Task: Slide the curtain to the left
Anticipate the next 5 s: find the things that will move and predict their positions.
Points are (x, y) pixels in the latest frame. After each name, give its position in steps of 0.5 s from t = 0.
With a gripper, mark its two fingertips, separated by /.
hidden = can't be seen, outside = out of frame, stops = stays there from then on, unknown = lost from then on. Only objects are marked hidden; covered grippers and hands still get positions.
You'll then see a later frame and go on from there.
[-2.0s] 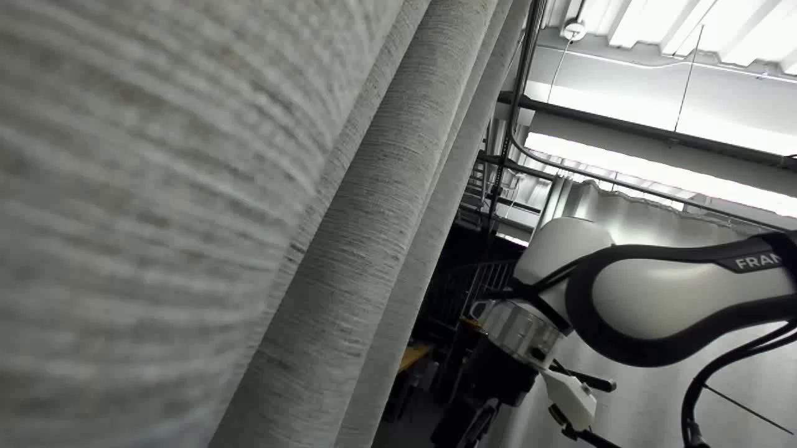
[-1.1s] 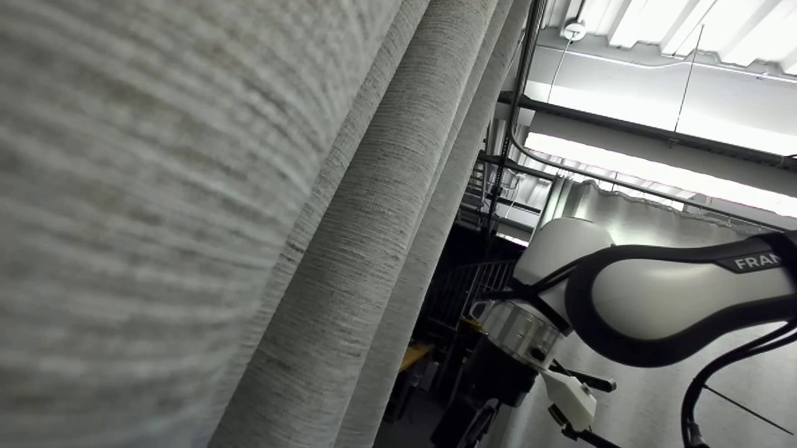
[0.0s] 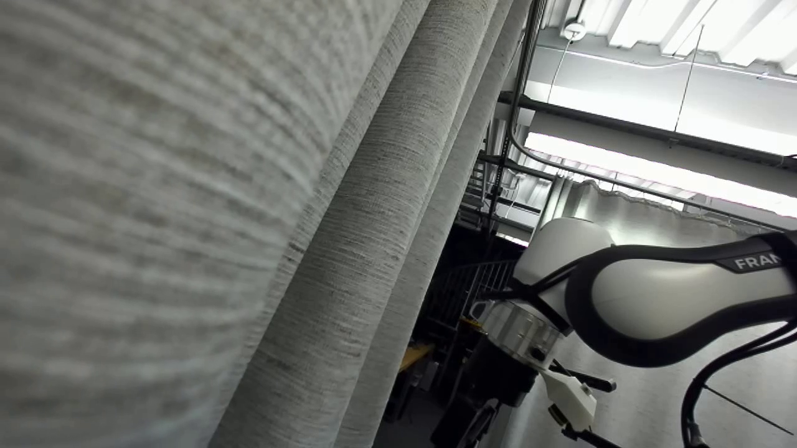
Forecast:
gripper: outside outside outside outside outside (501, 401)/(483, 406) (513, 387)/(497, 391) (509, 392)/(493, 395) (464, 384)/(444, 385) (432, 333)/(412, 331) (421, 263)/(403, 257)

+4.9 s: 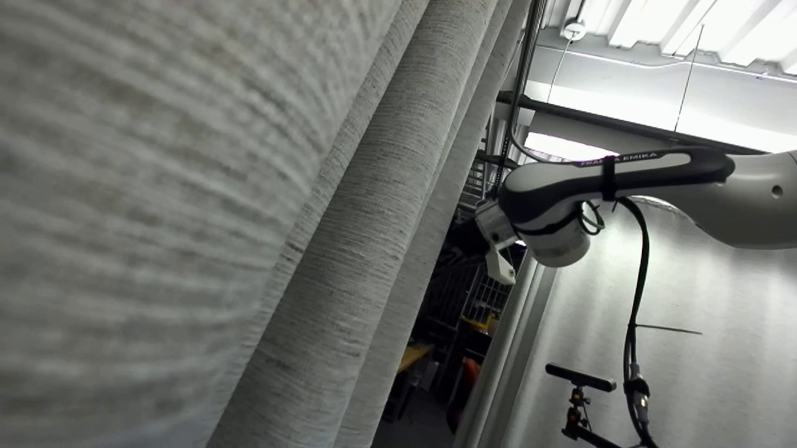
grey woven curtain: (230, 212) (228, 210) (226, 210) (224, 209) (221, 209) (219, 212) (221, 216) (248, 219) (268, 220) (242, 218) (229, 216)
gripper: (421, 272)/(403, 266) (427, 219)/(409, 212) (423, 200)/(412, 195) (411, 196)/(410, 196) (390, 173)/(390, 173) (369, 82)/(368, 81) outside outside outside outside outside

